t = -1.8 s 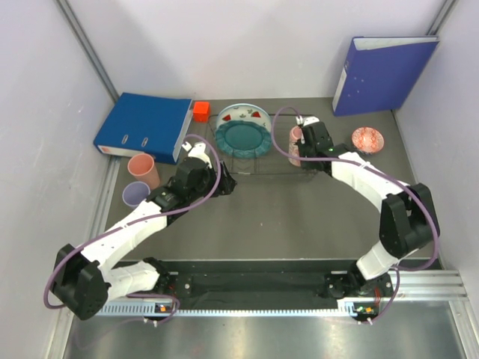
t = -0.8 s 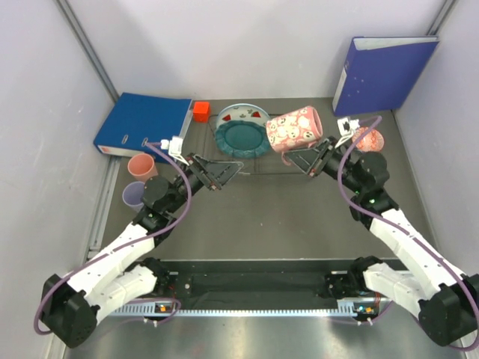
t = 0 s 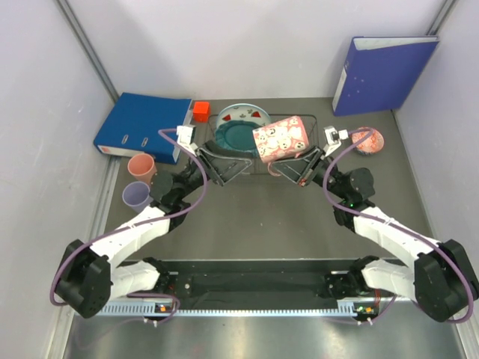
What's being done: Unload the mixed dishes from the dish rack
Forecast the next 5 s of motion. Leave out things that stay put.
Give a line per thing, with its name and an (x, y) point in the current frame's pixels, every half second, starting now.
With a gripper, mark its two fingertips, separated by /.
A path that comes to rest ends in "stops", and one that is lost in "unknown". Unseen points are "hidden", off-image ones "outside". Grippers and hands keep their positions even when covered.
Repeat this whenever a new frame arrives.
pink patterned mug: (281, 140) (264, 149) (263, 149) (261, 151) (257, 155) (242, 156) (213, 159) (188, 174) (190, 180) (186, 179) (178, 187)
robot's left gripper: (252, 153)/(251, 159) (255, 152)/(255, 155) (256, 153)/(256, 154) (259, 155)/(259, 155) (255, 159)/(256, 159) (240, 159)/(241, 159) (211, 161)/(213, 161) (187, 174)/(189, 173) (190, 178)/(192, 177) (191, 170)/(193, 170) (188, 184)/(190, 183)
robot's right gripper: (272, 161)/(272, 161) (258, 170)/(258, 170) (255, 172)/(255, 171) (255, 175)/(257, 171) (254, 182)/(262, 173) (265, 182)/(279, 171) (277, 178)/(295, 168) (288, 176)/(308, 166) (291, 178)/(312, 168) stops

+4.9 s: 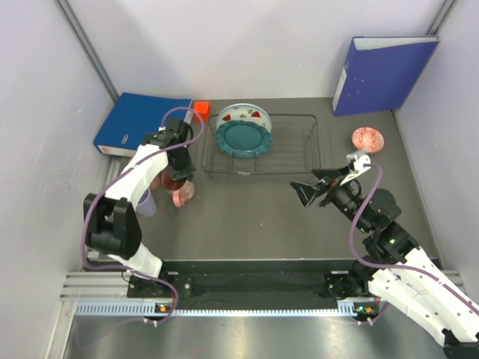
robot's left gripper: (187, 181)/(189, 180) (187, 184)/(189, 184) (182, 184)/(186, 182) (171, 167)/(189, 160) (193, 144)/(218, 138) (201, 156)/(223, 151) (199, 159)/(221, 154) (202, 163)/(223, 159) (204, 166)/(225, 162) (205, 167)/(226, 163) (205, 170)/(227, 166)
robot's right gripper: (291, 180)/(312, 170) (290, 181)/(311, 171) (289, 183)/(309, 173) (287, 183)/(308, 174) (281, 157)/(306, 153) (255, 126)/(280, 115) (269, 115)/(282, 102) (258, 128)/(266, 114) (253, 139)/(260, 127) (253, 129)/(254, 127) (253, 130)/(254, 127)

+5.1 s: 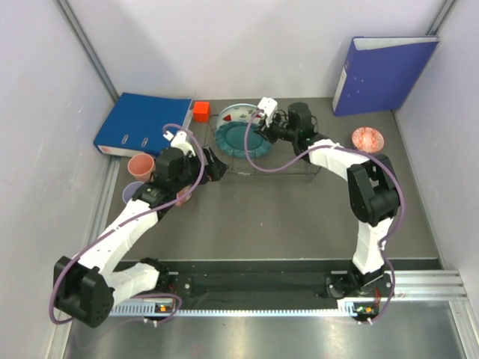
teal scalloped plate: (243, 140) (247, 142) (249, 144) (252, 144) (255, 141) (264, 135) (269, 142) (269, 141) (267, 138) (276, 130) (272, 138)
robot's left gripper: (206, 170)/(227, 166) (205, 170)/(226, 166) (204, 170)/(226, 166) (205, 172)/(227, 167) (203, 171)/(225, 167) (204, 171)/(225, 165) (204, 171)/(225, 164) (205, 171)/(226, 165) (208, 171)/(228, 164) (208, 164)/(226, 156) (210, 160)/(229, 150)
robot's right gripper: (254, 130)/(255, 128) (258, 131)/(259, 129) (263, 134)/(265, 131) (262, 138)/(264, 136) (266, 131)/(267, 129) (272, 123)/(274, 121) (272, 125)/(273, 123) (272, 123)/(273, 121) (273, 116)/(275, 115) (292, 111)/(293, 111) (290, 124)/(291, 125)

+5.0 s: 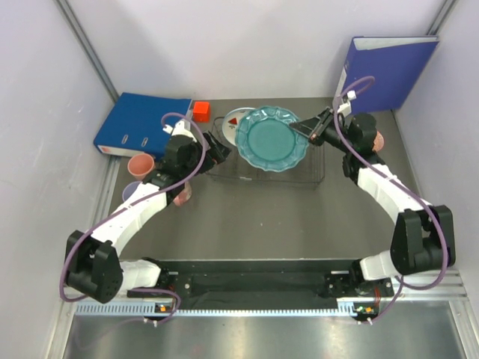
teal scalloped plate: (272, 138) (290, 159) (319, 159) (317, 164) (312, 166) (308, 166) (305, 165) (303, 163) (300, 161) (302, 164) (305, 171)
robot's left gripper: (210, 160)/(229, 150) (215, 154)/(231, 144) (218, 157)/(233, 147) (255, 158)/(268, 151) (276, 169)/(290, 166) (282, 171)/(290, 169) (284, 166)/(287, 164) (284, 164)/(286, 163) (288, 164)/(292, 159) (289, 162)/(291, 161) (291, 169)/(293, 168)
robot's right gripper: (290, 124)/(291, 125) (309, 139)/(310, 139) (343, 153)/(344, 154) (343, 157)/(344, 158) (336, 158)/(336, 159) (329, 158)/(330, 159) (328, 158)/(328, 158) (326, 156)/(327, 157) (320, 154)/(321, 154) (317, 154)/(321, 158) (326, 145)/(343, 156)

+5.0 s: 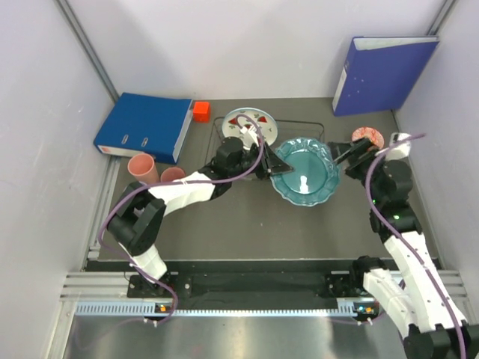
teal scalloped plate: (305, 171) (331, 189) (352, 199) (362, 195) (354, 188) (329, 167) (288, 137) (264, 152) (260, 171) (258, 222) (261, 228)
robot's left gripper: (292, 169)/(294, 168) (320, 184)/(322, 183) (342, 195)/(345, 195) (351, 188)/(354, 187) (341, 188)/(345, 188) (328, 166)/(331, 166) (269, 131)/(272, 130) (249, 150)/(252, 149) (246, 166)/(249, 165) (245, 220)/(248, 219) (251, 224)/(254, 222)
robot's right gripper: (330, 142)/(347, 153) (370, 126)/(388, 139) (367, 130)/(385, 140) (359, 136)/(376, 145) (358, 139)/(376, 146) (364, 134)/(384, 144) (350, 117)/(374, 132) (324, 139)/(340, 146) (318, 148)/(334, 155) (328, 127)/(345, 136) (323, 140)/(340, 149)

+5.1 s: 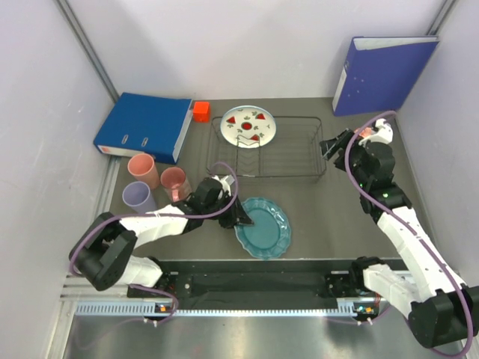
robot's left gripper: (251, 224)/(254, 223) (248, 225)/(252, 224) (238, 225)/(250, 223) (223, 231)/(236, 230) (222, 211)/(235, 211) (229, 139)/(246, 143) (211, 144)/(228, 143) (209, 163)/(225, 161) (215, 165)/(230, 164) (217, 166)/(231, 166) (217, 172)/(231, 171)
robot's right gripper: (322, 142)/(339, 150) (320, 144)/(338, 152) (319, 145)/(337, 152) (318, 148)/(335, 156) (317, 149)/(335, 157) (309, 153)/(326, 159) (280, 139)/(302, 135) (264, 124)/(282, 112) (256, 114)/(271, 100) (258, 116)/(269, 104) (254, 125)/(261, 118)

